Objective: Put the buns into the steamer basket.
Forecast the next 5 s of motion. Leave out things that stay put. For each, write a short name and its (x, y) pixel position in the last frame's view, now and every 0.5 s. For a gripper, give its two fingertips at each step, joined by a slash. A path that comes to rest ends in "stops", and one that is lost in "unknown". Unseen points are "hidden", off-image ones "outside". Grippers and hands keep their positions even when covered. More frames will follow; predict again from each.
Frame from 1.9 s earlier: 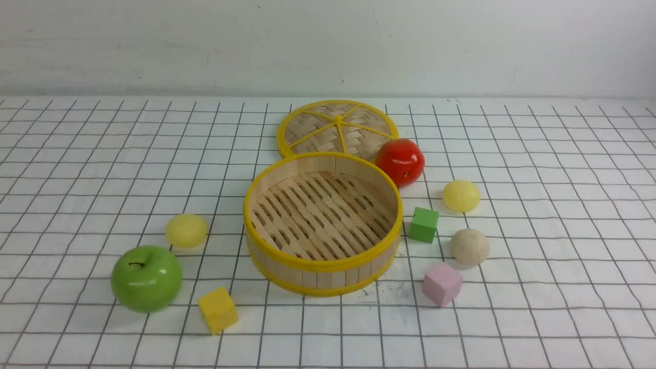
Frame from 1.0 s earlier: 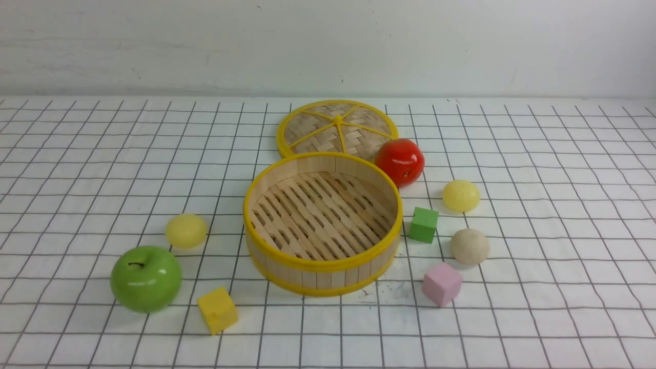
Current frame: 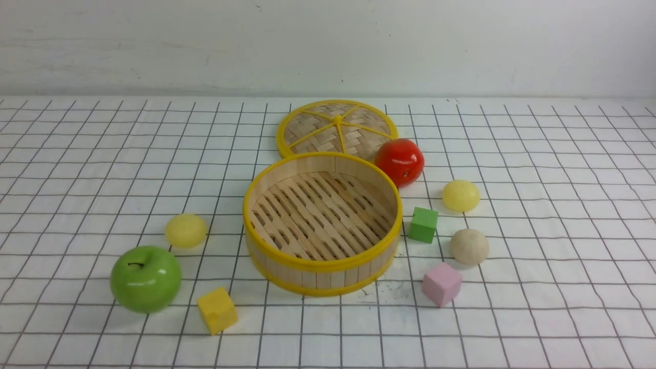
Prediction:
yellow bun: (187, 231) (187, 231) (187, 231) (187, 231) (187, 231) (187, 231) (187, 233) (194, 233) (244, 209) (286, 197) (289, 211)
robot's left gripper: outside outside (51, 251)/(77, 242) (122, 207)/(144, 201) (154, 198)/(175, 196) (170, 210)/(189, 211) (176, 221)/(194, 222) (188, 227)/(188, 227) (208, 169)/(208, 169) (287, 186)/(287, 185) (278, 199)/(294, 197)

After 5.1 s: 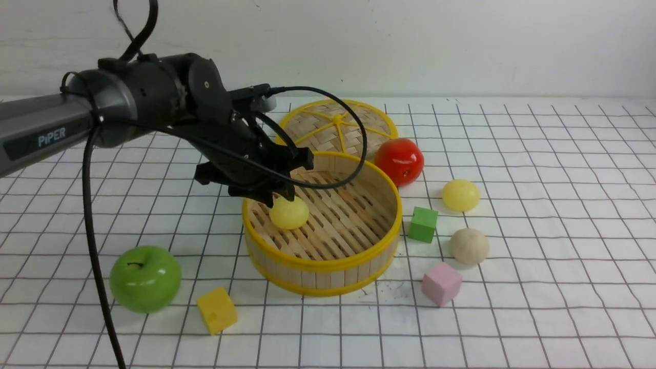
robot's left gripper: (275, 197)/(294, 195) (204, 122)/(231, 122) outside outside outside outside outside stops

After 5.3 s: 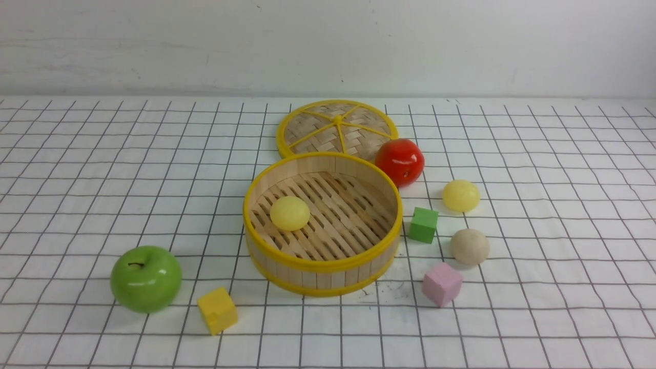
yellow bun: (461, 196) (461, 196) (461, 196) (461, 196) (461, 196) (461, 198) (464, 199) (437, 181) (408, 179) (380, 190) (366, 196)
robot's right gripper: outside (622, 252)/(646, 260) (542, 248)/(563, 249) (479, 192)/(498, 192) (453, 177)/(470, 176) (456, 190)/(472, 189) (469, 192)/(470, 192) (470, 173)/(470, 173) (373, 160)/(374, 160) (363, 187)/(367, 187) (387, 165)/(416, 158)

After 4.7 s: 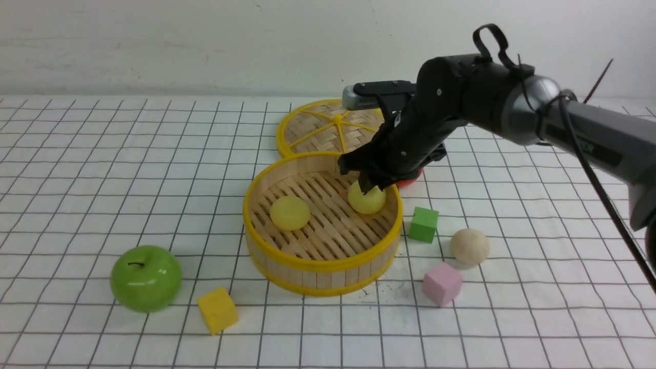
white bun: (469, 247) (469, 247) (469, 247) (469, 247) (469, 247) (471, 249) (475, 231) (449, 211) (352, 217) (330, 235) (327, 238)
robot's right gripper: (362, 183)/(378, 180) (458, 132)/(491, 126) (508, 222)/(538, 222) (478, 244)/(506, 240) (466, 239)/(492, 233) (464, 237)/(482, 234) (474, 239)/(476, 239) (470, 184)/(472, 184) (335, 206)/(336, 205) (327, 221)/(347, 216) (450, 142)/(489, 138)

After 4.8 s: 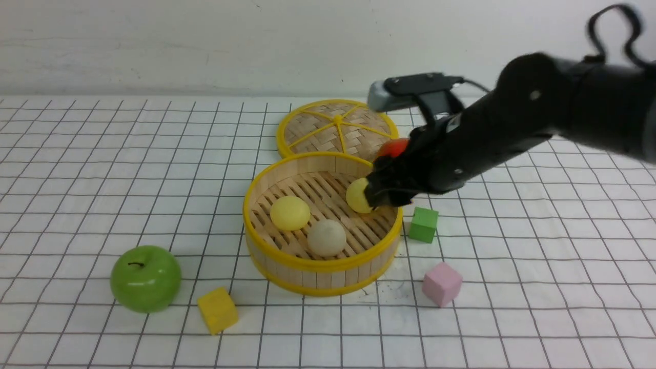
robot's right gripper: (367, 199)/(401, 188) (608, 95)/(635, 94) outside outside outside outside outside stops

